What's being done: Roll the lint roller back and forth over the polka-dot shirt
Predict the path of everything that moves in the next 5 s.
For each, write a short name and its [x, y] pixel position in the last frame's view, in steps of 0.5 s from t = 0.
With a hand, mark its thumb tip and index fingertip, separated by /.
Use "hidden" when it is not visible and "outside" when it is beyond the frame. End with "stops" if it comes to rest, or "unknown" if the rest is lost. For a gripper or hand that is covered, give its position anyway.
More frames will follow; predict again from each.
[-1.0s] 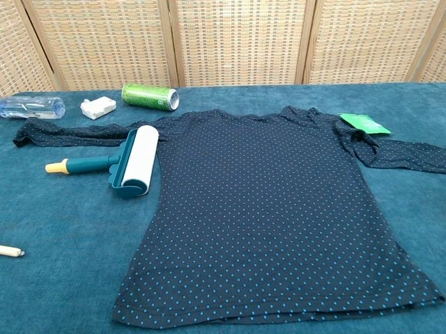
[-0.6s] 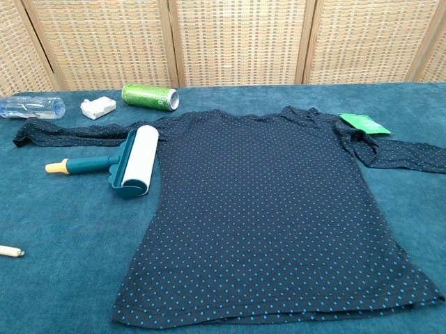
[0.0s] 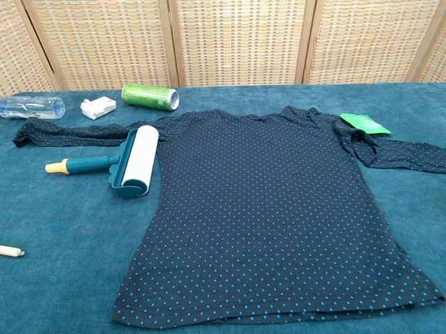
teal lint roller: [120, 163] [120, 163] [120, 163] [120, 163] [119, 163] [120, 162] [131, 146] [149, 144] [166, 157] [195, 164] [220, 166]
five-fingered robot hand: outside outside [26, 153]/[40, 116] [59, 152]/[69, 133] [80, 170]/[85, 156] [86, 175]/[88, 157] [94, 156]/[97, 139] [108, 149]/[113, 132] [127, 160]/[134, 143] [156, 168]/[163, 150] [180, 171]/[187, 154]

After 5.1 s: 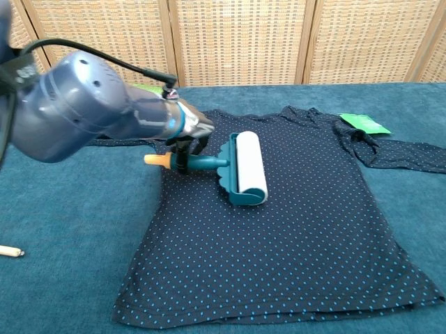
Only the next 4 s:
teal lint roller: [227, 167] [161, 170] [155, 170] [207, 169] [225, 170] [184, 165] [134, 158] [115, 158] [112, 163]
five-fingered robot hand: [186, 172]/[193, 155] [123, 176]/[130, 159] [117, 178]/[124, 160] [166, 176]/[173, 158] [184, 177]/[189, 158] [144, 171]/[149, 154] [96, 166]/[101, 148] [81, 158]/[98, 124] [83, 157]/[114, 104]

